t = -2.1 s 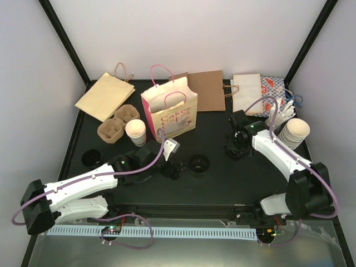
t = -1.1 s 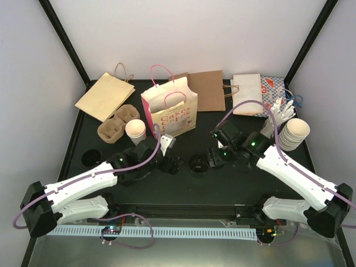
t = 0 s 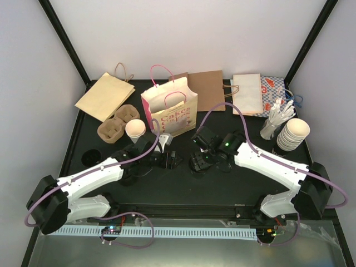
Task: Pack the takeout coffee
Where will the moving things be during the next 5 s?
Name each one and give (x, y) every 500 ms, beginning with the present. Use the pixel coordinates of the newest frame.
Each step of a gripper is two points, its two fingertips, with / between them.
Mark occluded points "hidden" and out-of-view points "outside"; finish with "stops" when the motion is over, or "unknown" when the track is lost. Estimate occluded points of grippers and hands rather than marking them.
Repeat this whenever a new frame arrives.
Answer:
black coffee cup: (199, 166) (199, 166) (197, 166) (197, 166) (196, 166) (196, 166) (196, 166) (196, 166) (196, 166) (196, 166) (192, 171)
black plastic lid: (199, 162) (199, 162) (197, 162) (196, 163) (195, 163) (195, 163) (195, 163) (195, 163) (195, 163) (195, 163) (192, 169)
robot's left gripper: (171, 157)/(183, 159) (175, 160)/(184, 161) (177, 161)/(184, 162) (179, 164)/(185, 164) (178, 163)/(183, 162) (179, 162)/(184, 161) (181, 162)/(186, 161) (183, 161)/(188, 160) (187, 161)/(188, 160) (186, 161)/(188, 160) (179, 158)/(185, 157)
robot's right gripper: (194, 162)/(209, 157) (192, 164)/(207, 158) (190, 164)/(205, 157) (188, 165)/(203, 157) (188, 166)/(202, 158) (188, 166)/(202, 159) (188, 166)/(202, 159) (189, 167)/(202, 159) (189, 166)/(202, 159) (189, 166)/(202, 158) (183, 174)/(194, 164)

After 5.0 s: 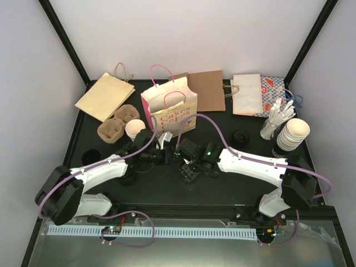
robot's left gripper: (179, 159)/(185, 157) (180, 166)/(186, 165) (182, 166)/(188, 165) (181, 166)/(188, 165) (177, 163)/(187, 162) (166, 155)/(180, 156) (160, 156)/(175, 156) (160, 153)/(175, 155) (160, 154)/(175, 156) (160, 155)/(174, 157) (160, 157)/(174, 158)
robot's right gripper: (183, 174)/(194, 164) (182, 174)/(195, 163) (185, 175)/(199, 162) (191, 166)/(209, 155) (194, 164)/(214, 152) (195, 163)/(216, 154) (184, 169)/(205, 164) (184, 171)/(204, 168) (182, 170)/(201, 167) stops

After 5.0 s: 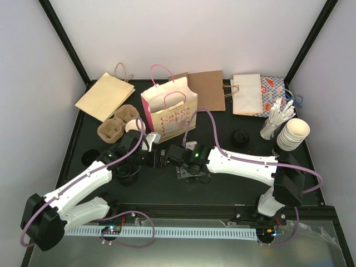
robot's left gripper: (160, 157)/(174, 159) (160, 158)/(174, 159) (166, 168)/(175, 167) (172, 170)/(179, 169) (175, 170)/(180, 169) (177, 169)/(181, 168) (179, 170)/(181, 169) (178, 168)/(180, 167) (173, 162)/(177, 161) (174, 162)/(177, 161) (175, 164)/(178, 163)
robot's right gripper: (183, 170)/(200, 167) (183, 171)/(199, 166) (183, 174)/(196, 165) (183, 174)/(195, 164) (184, 173)/(196, 163) (184, 172)/(197, 163) (184, 171)/(197, 162) (184, 171)/(196, 162) (181, 170)/(192, 160) (182, 171)/(194, 161) (183, 173)/(196, 163)

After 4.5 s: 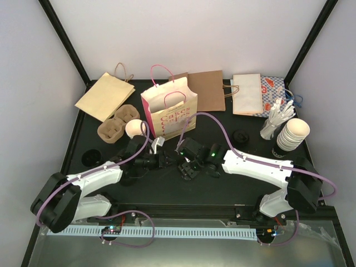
black coffee cup: (191, 172) (191, 172) (191, 172) (191, 172) (191, 172) (191, 172) (191, 172) (191, 172) (191, 172) (195, 170) (204, 163)
black plastic lid: (191, 170) (191, 170) (191, 170) (191, 170) (191, 170) (191, 170) (191, 170) (191, 170) (191, 170) (194, 167) (204, 160)
robot's left gripper: (174, 162)/(177, 161) (175, 164)/(178, 163) (177, 164)/(180, 162) (178, 162)/(181, 160) (181, 160)/(184, 159) (181, 161)/(183, 160) (182, 161)/(184, 161) (182, 160)/(185, 159) (172, 164)/(180, 163) (157, 147)/(167, 148) (131, 128)/(145, 129)
robot's right gripper: (182, 171)/(194, 161) (183, 173)/(196, 163) (183, 173)/(196, 163) (183, 173)/(196, 163) (183, 173)/(196, 164) (182, 172)/(195, 164) (183, 173)/(196, 165) (183, 173)/(196, 165) (183, 173)/(196, 164) (188, 170)/(202, 163) (200, 161)/(214, 155)

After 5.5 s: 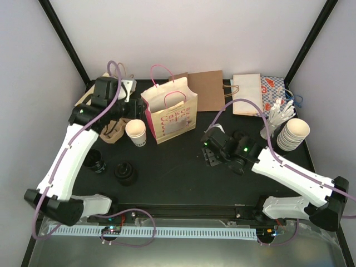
black coffee cup: (212, 156) (215, 151) (220, 147) (226, 132) (223, 133) (220, 135) (211, 140) (202, 147) (197, 159) (198, 155) (197, 155)
black plastic lid: (211, 154) (215, 149) (219, 145) (225, 128) (221, 130) (218, 133) (210, 138) (202, 144) (196, 158) (198, 155) (197, 155)
pink and cream Cakes bag: (170, 110) (170, 110) (170, 111) (176, 117) (180, 127) (185, 137) (185, 139) (184, 142) (185, 149) (187, 151) (188, 153)
black cup with lid: hidden hidden hidden (166, 127) (170, 135) (174, 144) (173, 145) (171, 145) (172, 147) (173, 149) (174, 151)
brown pulp cup carrier: hidden hidden hidden (175, 123) (181, 132) (187, 142) (185, 142) (183, 143) (184, 143) (184, 146) (185, 147)
robot's left gripper: (129, 104)/(146, 106) (140, 85)/(156, 91) (158, 87)/(161, 89) (164, 98)/(164, 98) (177, 117)/(177, 117) (179, 120)/(179, 120) (177, 118)/(177, 118) (177, 122)/(178, 122) (180, 128)/(180, 128) (180, 135)/(180, 135) (181, 137)/(181, 138)
robot's right gripper: (206, 153)/(222, 147) (210, 149)/(226, 143) (214, 147)/(230, 141) (221, 133)/(239, 125) (225, 130)/(243, 121) (214, 140)/(229, 128) (209, 144)/(222, 131) (200, 151)/(213, 138) (194, 166)/(204, 150) (197, 163)/(208, 148) (193, 162)/(203, 146)

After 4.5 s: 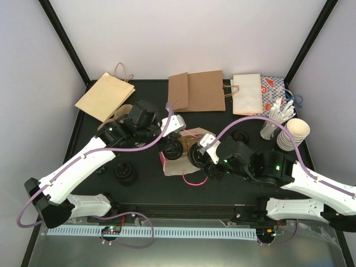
black coffee cup: (198, 155) (197, 155) (195, 155) (194, 156) (196, 159) (198, 165) stops
black plastic lid: (198, 155) (197, 155) (195, 156) (194, 156) (196, 160) (198, 168) stops
pink and cream Cakes bag: (187, 151) (188, 153) (189, 155) (190, 157) (192, 159) (192, 161) (193, 162) stops
black cup with lid: (173, 150) (174, 151) (175, 153) (175, 154) (177, 155) (178, 157) hidden hidden hidden hidden hidden
brown pulp cup carrier: (184, 146) (185, 147) (186, 149) (187, 150) (188, 152) (190, 155) hidden hidden hidden hidden hidden
robot's left gripper: (180, 136)/(180, 136) (181, 137)/(181, 138) (183, 140)/(183, 140) (185, 143)/(185, 143) (186, 145)/(186, 145) (186, 151)/(186, 153) (178, 137)/(187, 158) (160, 115)/(176, 119) (177, 119)/(184, 120) (187, 128)/(187, 128) (194, 137)/(194, 137)
robot's right gripper: (197, 163)/(208, 148) (193, 163)/(202, 147) (193, 170)/(199, 152) (195, 169)/(197, 151) (198, 172)/(197, 155) (201, 179)/(200, 163) (204, 177)/(203, 161) stops

